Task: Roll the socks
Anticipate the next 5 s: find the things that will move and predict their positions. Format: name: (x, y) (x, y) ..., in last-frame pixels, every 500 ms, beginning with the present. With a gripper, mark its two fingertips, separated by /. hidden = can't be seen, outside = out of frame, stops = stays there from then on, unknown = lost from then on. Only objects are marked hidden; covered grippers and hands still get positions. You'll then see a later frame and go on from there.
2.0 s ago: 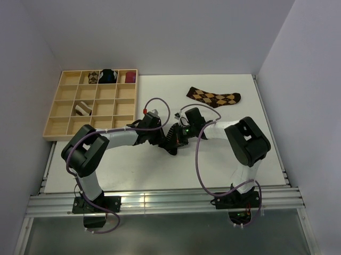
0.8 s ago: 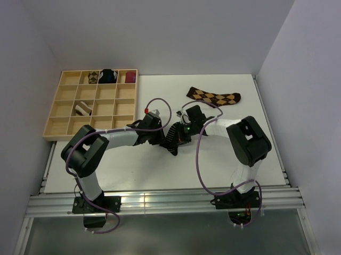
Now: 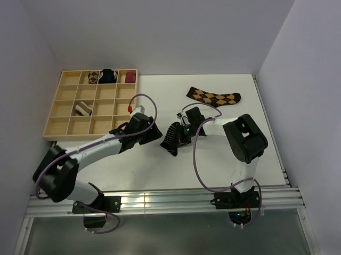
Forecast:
robot's left gripper: (151, 138)/(161, 134) (155, 150)/(160, 147) (160, 145)/(164, 142) (161, 143)/(163, 142) (159, 143)/(161, 142) (156, 141)/(158, 141) (156, 141)/(158, 141) (155, 141)/(157, 140) (154, 140)/(157, 139) (154, 141)/(159, 140) (146, 142)/(158, 138)
robot's right gripper: (171, 147)/(171, 147) (171, 146)/(171, 146) (170, 146)/(170, 146) (168, 146)/(170, 146) (169, 139)/(173, 137) (161, 154)/(165, 149) (159, 155)/(162, 150) (161, 154)/(164, 149) (161, 151)/(161, 151) (164, 149)/(164, 149) (162, 151)/(162, 151)

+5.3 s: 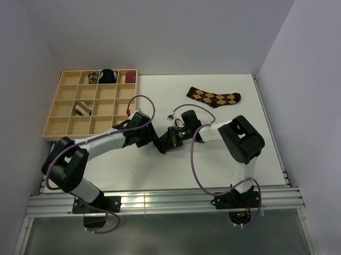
robot's left gripper: (148, 143)/(158, 138) (153, 146)/(159, 142) (155, 145)/(155, 145) (155, 145)/(156, 145) (148, 146)/(157, 141) (148, 148)/(156, 143) (152, 147)/(158, 142) (156, 143)/(158, 142) stops
robot's right gripper: (161, 150)/(161, 150) (161, 148)/(161, 148) (165, 149)/(165, 149) (167, 146)/(167, 146) (167, 146)/(167, 146) (167, 147)/(167, 147) (167, 147)/(167, 147) (167, 146)/(168, 146) (168, 144)/(171, 142) (159, 151)/(164, 147) (159, 152)/(163, 148)

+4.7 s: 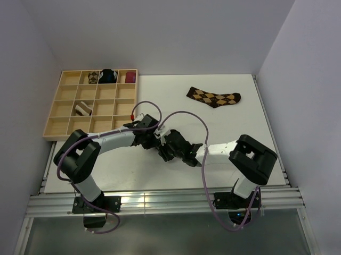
robot's left gripper: (155, 145)/(156, 145) (154, 144)/(155, 143) (150, 144)/(156, 140) (144, 143)/(154, 135) (149, 147)/(157, 140) (150, 148)/(158, 141) (151, 148)/(157, 142) (156, 147)/(161, 143) (160, 146)/(162, 144) stops
robot's right gripper: (159, 153)/(164, 149) (159, 150)/(163, 146) (160, 148)/(160, 148) (162, 149)/(162, 149) (163, 151)/(163, 151) (164, 151)/(164, 151) (165, 151)/(165, 151) (165, 151)/(165, 151) (167, 148)/(169, 149) (163, 145)/(167, 142) (162, 154)/(166, 150)

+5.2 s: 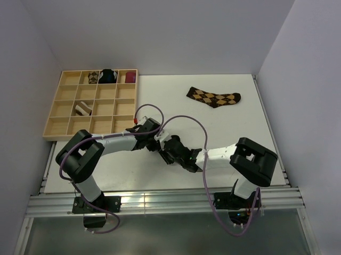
robot's left gripper: (161, 147)/(163, 146) (159, 146)/(161, 144) (154, 145)/(163, 137) (150, 145)/(159, 136) (154, 149)/(163, 141) (159, 144)/(167, 136) (161, 143)/(168, 138) (164, 141)/(166, 140) stops
robot's right gripper: (162, 154)/(167, 150) (164, 149)/(164, 149) (167, 146)/(167, 146) (168, 147)/(168, 147) (171, 146)/(171, 146) (172, 146)/(172, 146) (172, 146)/(172, 146) (173, 145)/(173, 145) (170, 143)/(175, 140) (166, 151)/(172, 146) (168, 148)/(168, 148)

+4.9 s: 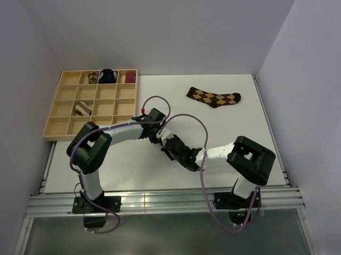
robot's left gripper: (163, 142)/(165, 141) (151, 144)/(163, 138) (149, 143)/(159, 135) (154, 146)/(163, 139) (160, 142)/(162, 140) (160, 140)/(161, 140) (160, 140)/(161, 140) (160, 141)/(161, 140) (158, 141)/(161, 140) (147, 135)/(158, 127) (153, 140)/(162, 133)
robot's right gripper: (168, 148)/(168, 148) (169, 147)/(169, 147) (168, 148)/(168, 148) (168, 148)/(168, 148) (168, 148)/(168, 148) (170, 145)/(175, 142) (163, 151)/(170, 145) (161, 153)/(167, 146) (164, 149)/(164, 148) (168, 146)/(169, 145) (167, 146)/(167, 146)

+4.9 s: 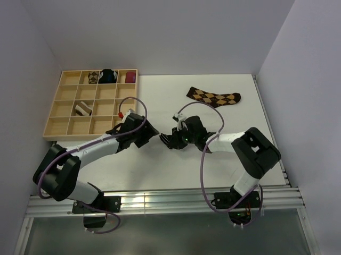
black sock with white stripes: (167, 141) (166, 143) (165, 143) (165, 143) (165, 143) (163, 143) stops
robot's left gripper: (148, 140)/(158, 132) (155, 144)/(164, 136) (155, 146)/(163, 139) (157, 144)/(162, 139) (159, 141)/(161, 140) (158, 141)/(160, 140) (158, 141)/(160, 140) (156, 141)/(162, 139) (148, 140)/(159, 133) (149, 146)/(158, 137) (154, 145)/(162, 137)
robot's right gripper: (168, 145)/(169, 144) (165, 147)/(165, 147) (166, 147)/(166, 147) (167, 147)/(167, 147) (168, 146)/(172, 145) (163, 150)/(170, 144) (160, 151)/(166, 145) (164, 146)/(164, 146) stops

